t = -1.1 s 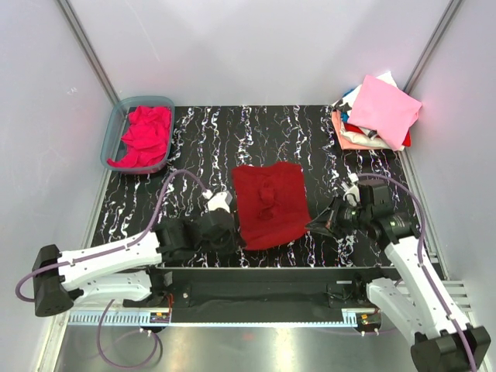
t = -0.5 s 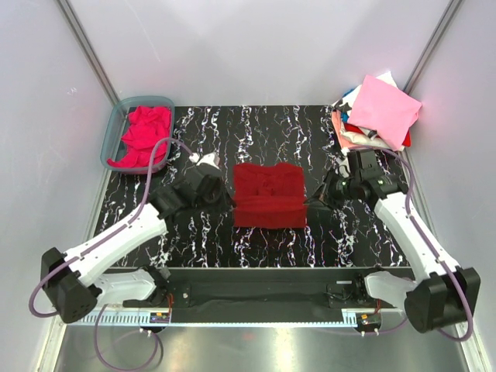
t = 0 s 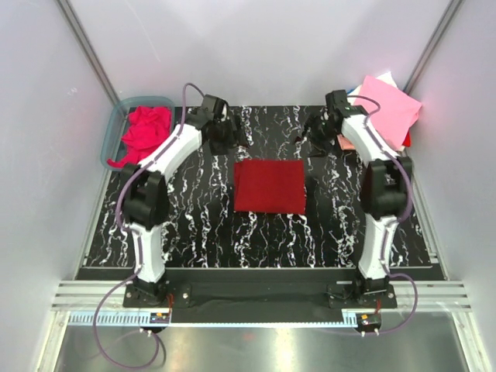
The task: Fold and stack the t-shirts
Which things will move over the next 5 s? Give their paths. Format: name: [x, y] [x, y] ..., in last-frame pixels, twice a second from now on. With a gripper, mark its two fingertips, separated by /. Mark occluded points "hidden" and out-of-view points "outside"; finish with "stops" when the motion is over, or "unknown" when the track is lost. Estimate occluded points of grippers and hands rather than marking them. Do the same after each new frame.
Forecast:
dark red t-shirt: [270, 186] [270, 184] [270, 184] [268, 184] [278, 172] [314, 136] [334, 113] [356, 93] [371, 94] [371, 102] [372, 104]
left gripper: [236, 151]/[249, 145] [236, 162]/[246, 160] [222, 193]/[233, 188] [197, 213]/[209, 203] [179, 225]/[191, 213] [177, 230]/[189, 212] [177, 231]/[189, 210] [177, 230]/[189, 208] stops
right gripper: [295, 142]/[308, 156] [299, 154]/[315, 168] [296, 167]/[307, 181] [293, 174]/[297, 179] [298, 154]/[301, 156] [321, 115]/[324, 118] [342, 91]/[346, 94] [368, 72]/[371, 75] [393, 75]/[395, 78] [396, 88]/[398, 91] [397, 96]/[400, 99]

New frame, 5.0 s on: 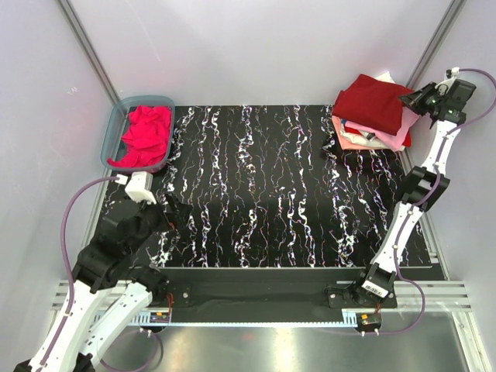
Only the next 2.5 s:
left gripper: [180, 228]/[192, 207] [177, 230]/[190, 208] [174, 232]/[188, 207] [175, 228]/[188, 205] [174, 226]/[187, 204] [172, 217]/[182, 200]
right gripper: [398, 96]/[400, 99] [401, 108]/[405, 117] [403, 116]/[410, 131] [358, 91]/[368, 111] [276, 197]/[284, 212] [262, 214]/[275, 228]

